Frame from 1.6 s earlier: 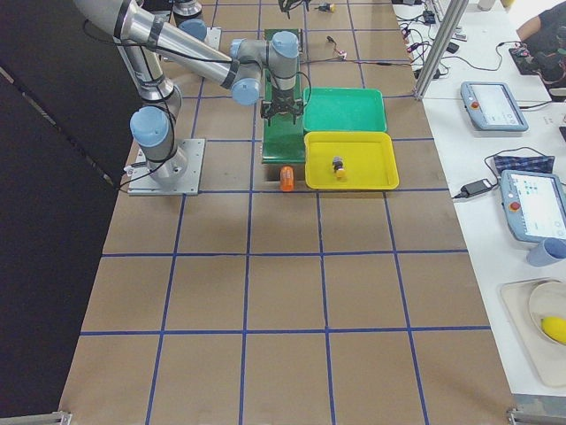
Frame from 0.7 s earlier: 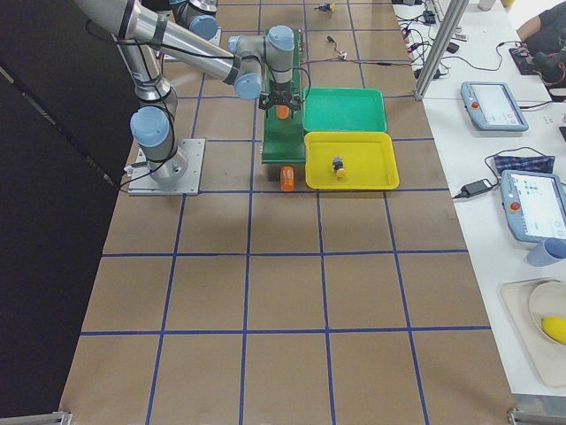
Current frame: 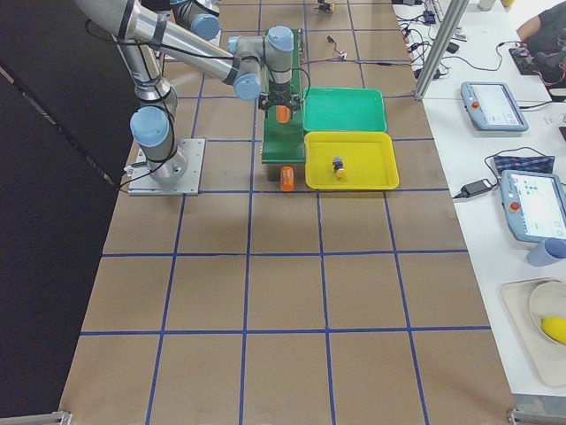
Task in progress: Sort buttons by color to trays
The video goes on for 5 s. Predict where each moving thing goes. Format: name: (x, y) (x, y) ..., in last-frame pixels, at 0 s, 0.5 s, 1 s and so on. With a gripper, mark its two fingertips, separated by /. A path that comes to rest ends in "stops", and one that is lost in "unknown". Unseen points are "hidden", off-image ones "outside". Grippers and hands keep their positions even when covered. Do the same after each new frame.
plain orange cylinder: (282, 112) (282, 115) (282, 117) (282, 120) (282, 123) (283, 126) (283, 130) (283, 133) (283, 137) (283, 140) (283, 143)
yellow push button: (326, 7) (327, 5) (327, 2) (317, 6) (302, 12) (289, 27) hidden hidden hidden hidden hidden
robot's left gripper: (325, 5)/(320, 13) (321, 9)/(317, 15) (323, 8)/(321, 11) (314, 7)/(309, 10) (302, 14)/(295, 16) (292, 31)/(283, 31) (287, 40)/(279, 40) (294, 34)/(275, 34) (308, 7)/(291, 13) outside outside

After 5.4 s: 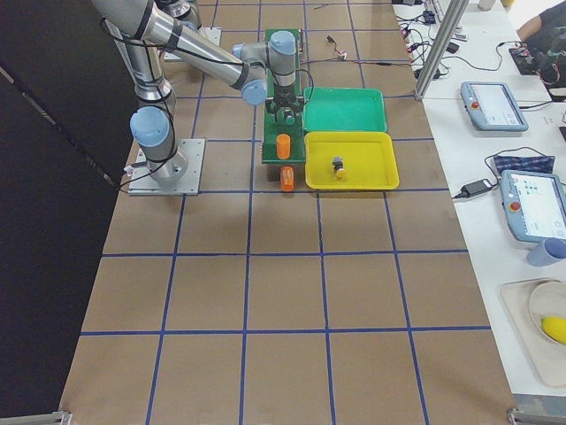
orange cylinder with white markings: (287, 179) (288, 179) (292, 179) (296, 179) stops
plain orange cylinder: (283, 146) (278, 155) (267, 168) (256, 182) (252, 188) stops
green push button: (289, 117) (293, 118) (309, 117) (324, 117) (331, 117) stops
green push button: hidden hidden hidden (286, 93) hidden hidden hidden hidden hidden hidden (287, 115)
robot's right gripper: (276, 120)/(295, 120) (285, 121)/(293, 120) (312, 117)/(319, 115) (324, 112)/(332, 111) (314, 110)/(335, 108) (291, 118)/(314, 117) (277, 132)/(300, 132) (277, 132)/(299, 131) stops

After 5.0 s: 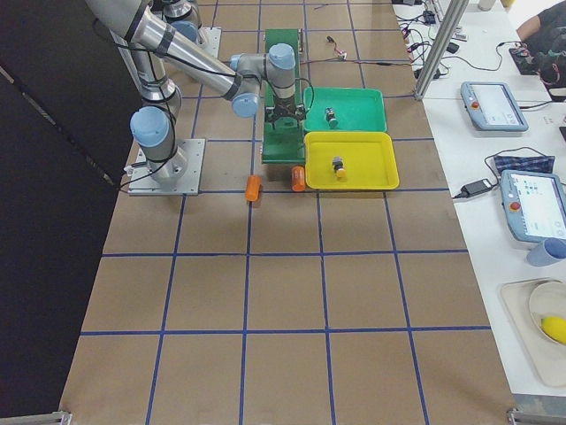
green push button: (287, 115) (287, 117) (287, 120) (288, 122) (302, 115) (322, 103) (318, 109) (311, 117) stops
robot's right gripper: (275, 129)/(297, 127) (275, 125)/(297, 123) (275, 124)/(298, 122) (283, 125)/(296, 123) (296, 121)/(305, 119) (320, 109)/(329, 107) (317, 109)/(331, 106) (309, 110)/(331, 107) (283, 127)/(306, 126) (274, 132)/(297, 132) (272, 128)/(295, 128)

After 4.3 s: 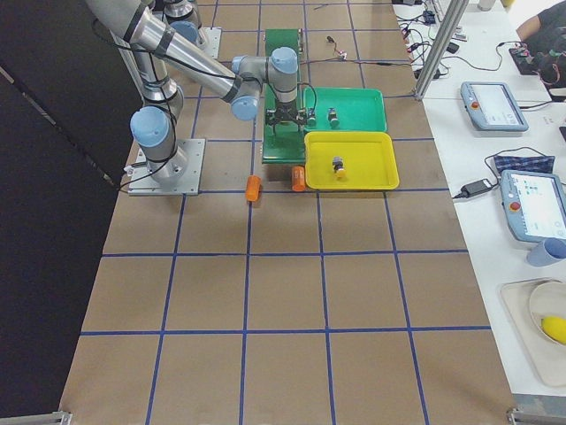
yellow push button: hidden hidden hidden (287, 124) (306, 134) (325, 144) (339, 151) stops
robot's right gripper: (276, 132)/(298, 132) (273, 131)/(296, 131) (271, 123)/(293, 122) (278, 122)/(296, 120) (300, 118)/(311, 116) (332, 132)/(343, 130) (333, 147)/(349, 145) (325, 133)/(349, 130) (307, 92)/(333, 90) (279, 68)/(307, 67) (278, 64)/(306, 67)

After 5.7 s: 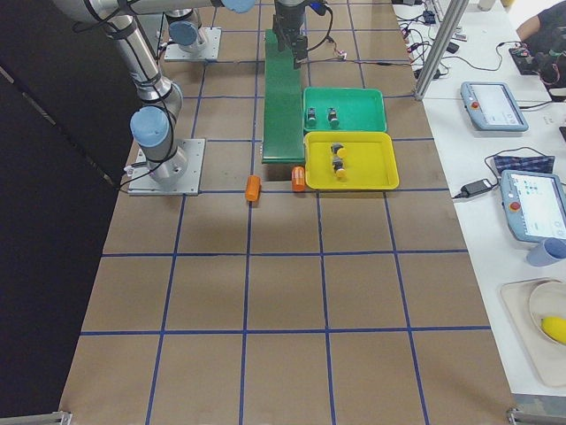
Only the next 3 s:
robot's right gripper: (283, 52)/(298, 68) (287, 43)/(289, 62) (289, 43)/(286, 62) (288, 43)/(286, 62) (291, 45)/(289, 64) (303, 53)/(302, 72) (310, 55)/(309, 73)

